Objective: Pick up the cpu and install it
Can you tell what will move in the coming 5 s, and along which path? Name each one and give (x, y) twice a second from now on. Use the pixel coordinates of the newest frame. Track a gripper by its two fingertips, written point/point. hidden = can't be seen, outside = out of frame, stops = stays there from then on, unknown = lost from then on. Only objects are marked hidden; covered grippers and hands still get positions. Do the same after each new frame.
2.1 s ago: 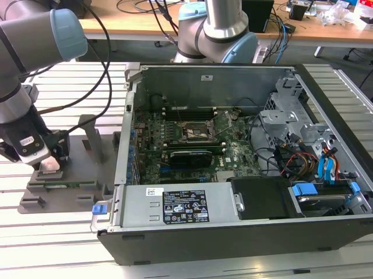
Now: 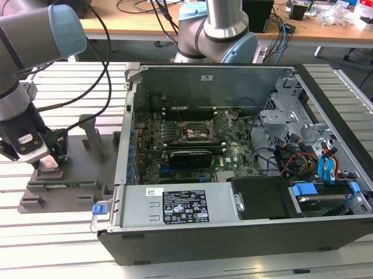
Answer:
silver CPU chip: (48, 163) (45, 160) (42, 157) (39, 152) (36, 149) (33, 145) (30, 139) (27, 135) (23, 130) (21, 127) (19, 124)
gripper: (62, 164)/(42, 166) (60, 163)/(40, 165) (57, 158)/(36, 161) (54, 153)/(32, 156) (52, 150)/(30, 152) (49, 146)/(26, 148) (46, 140)/(22, 143) (43, 135)/(19, 138) (41, 132)/(16, 134) (39, 129)/(14, 131) (37, 126)/(12, 128)

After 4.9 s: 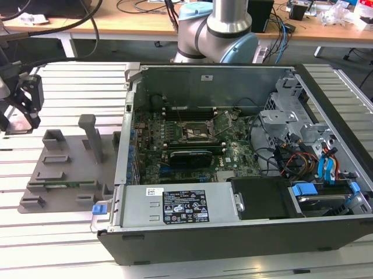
silver CPU chip: (19, 124) (17, 121) (15, 118) (12, 113) (8, 107) (5, 101) (6, 99) (8, 97) (9, 95) (13, 93) (28, 93)
gripper: (37, 126)/(12, 129) (36, 124)/(10, 126) (34, 120)/(8, 123) (31, 115)/(4, 118) (28, 110)/(0, 112) (25, 105)/outside (22, 101)/outside (20, 97)/outside (22, 97)/outside (35, 97)/(6, 99) (49, 97)/(20, 99)

